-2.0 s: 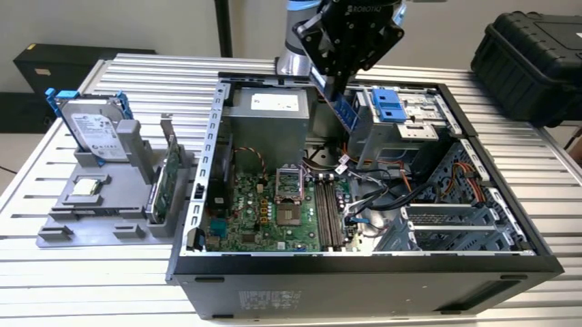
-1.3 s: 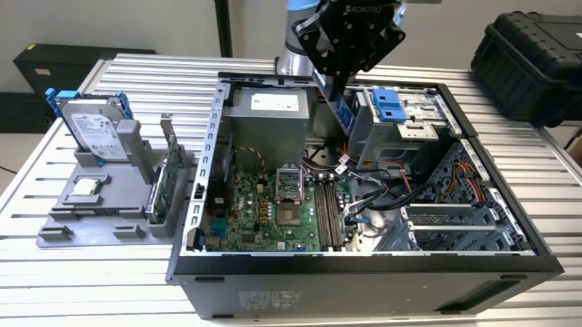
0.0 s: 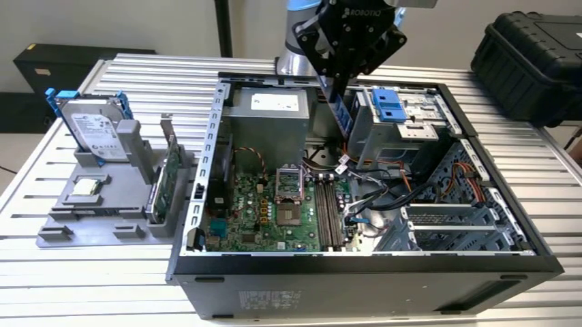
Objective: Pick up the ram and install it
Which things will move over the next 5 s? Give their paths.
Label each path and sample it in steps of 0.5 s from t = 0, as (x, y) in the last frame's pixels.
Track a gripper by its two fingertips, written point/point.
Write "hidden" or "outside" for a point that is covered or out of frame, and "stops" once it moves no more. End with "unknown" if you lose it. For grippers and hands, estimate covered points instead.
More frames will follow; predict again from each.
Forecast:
RAM stick: (335, 103) (335, 103) (335, 105) (336, 106) (336, 108) (336, 110) (336, 112) (336, 113) stops
gripper: (331, 99)/(331, 99) (332, 100)/(332, 100) (332, 100)/(332, 100) (332, 101)/(332, 101) (332, 104)/(332, 104) (333, 106)/(333, 106) (333, 108)/(333, 108) stops

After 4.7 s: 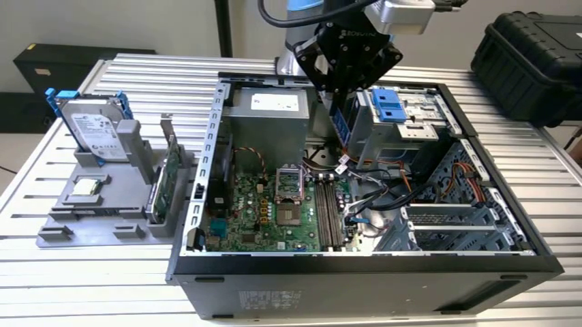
RAM stick: (335, 116) (334, 117) (334, 118) (334, 119) (334, 121) (334, 123) (334, 124) (334, 126) stops
gripper: (332, 112)/(332, 112) (331, 113)/(331, 113) (331, 114)/(331, 114) (331, 115)/(331, 115) (331, 116)/(331, 116) (330, 118)/(330, 118) (330, 119)/(330, 119) (330, 121)/(330, 121) (330, 122)/(330, 122) stops

